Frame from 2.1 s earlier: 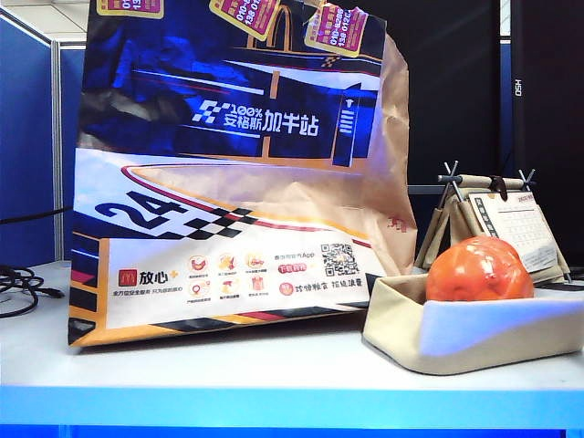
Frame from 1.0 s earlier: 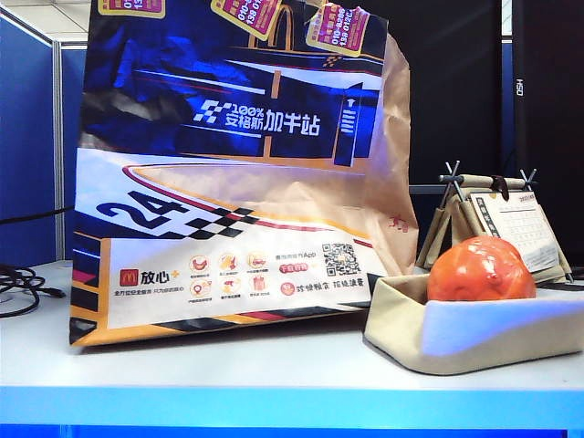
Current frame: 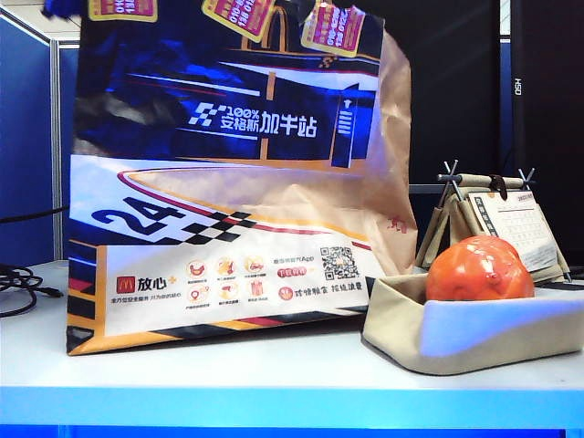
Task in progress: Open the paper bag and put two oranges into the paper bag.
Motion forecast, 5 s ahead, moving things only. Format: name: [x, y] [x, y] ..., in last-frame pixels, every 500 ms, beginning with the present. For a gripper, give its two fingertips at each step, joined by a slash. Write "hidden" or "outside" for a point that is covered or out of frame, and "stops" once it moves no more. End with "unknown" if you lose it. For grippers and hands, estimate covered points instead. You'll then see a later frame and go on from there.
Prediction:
printed McDonald's paper bag: [233, 173] [239, 167] [203, 149] [182, 164] [181, 164] [174, 164] [170, 164] [163, 165] stops
orange: [478, 285] [478, 285] [484, 287] [483, 287] [479, 287] [462, 289] [459, 289] [454, 293] [452, 294] [419, 240] [401, 150]
beige fabric tray: [471, 323] [471, 323] [474, 326] [474, 326] [474, 326] [465, 323] [460, 322] [450, 324] [448, 324] [444, 322] [443, 322]
right gripper: outside outside outside [507, 128]/[569, 202] [460, 208]/[534, 259] [433, 235]/[508, 275] [417, 252]/[498, 283] [395, 266]/[484, 293] [393, 269]/[477, 292] [371, 214]/[446, 242] [376, 119]/[438, 157]

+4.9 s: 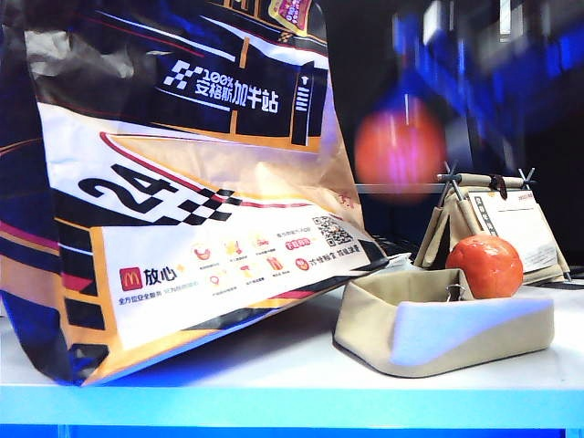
printed McDonald's paper bag: [159, 167] [159, 167] [159, 167] [158, 167] [157, 166] [157, 166] [157, 166] [157, 167] [157, 171] [154, 180] [152, 183]
right gripper: [376, 119]/[438, 157] outside outside outside outside outside outside outside outside [484, 120]/[542, 128] [479, 176]/[536, 188]

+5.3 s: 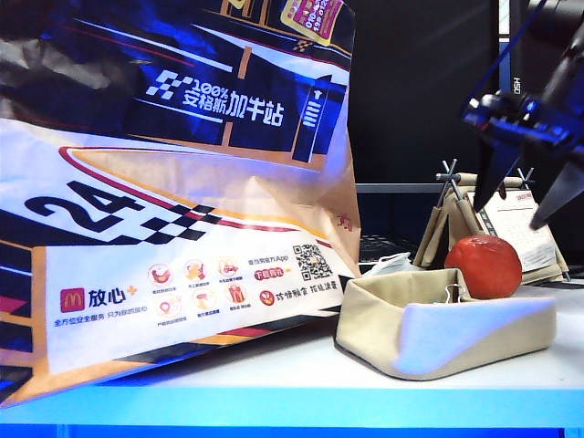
printed McDonald's paper bag: [151, 183] [151, 183] [151, 183] [151, 183] [151, 183] [150, 183] [148, 182] [141, 161] [137, 148] stops
orange: [485, 268] [477, 268] [468, 268] [451, 266] [432, 225] [418, 148] hidden hidden hidden hidden hidden
right gripper: [475, 211]/[533, 227] [457, 231]/[516, 247] [440, 253]/[501, 268] [426, 251]/[483, 266] [412, 209]/[466, 226] [401, 128]/[454, 148] outside outside outside outside outside

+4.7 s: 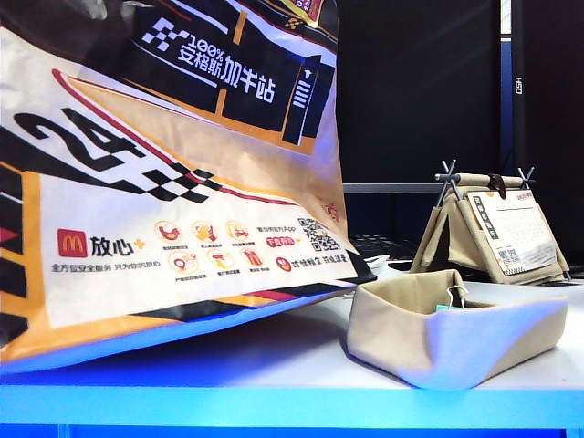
printed McDonald's paper bag: [139, 151] [137, 150] [139, 150] [152, 159] [162, 142] [168, 137] [176, 153] [183, 170] [185, 174] stops

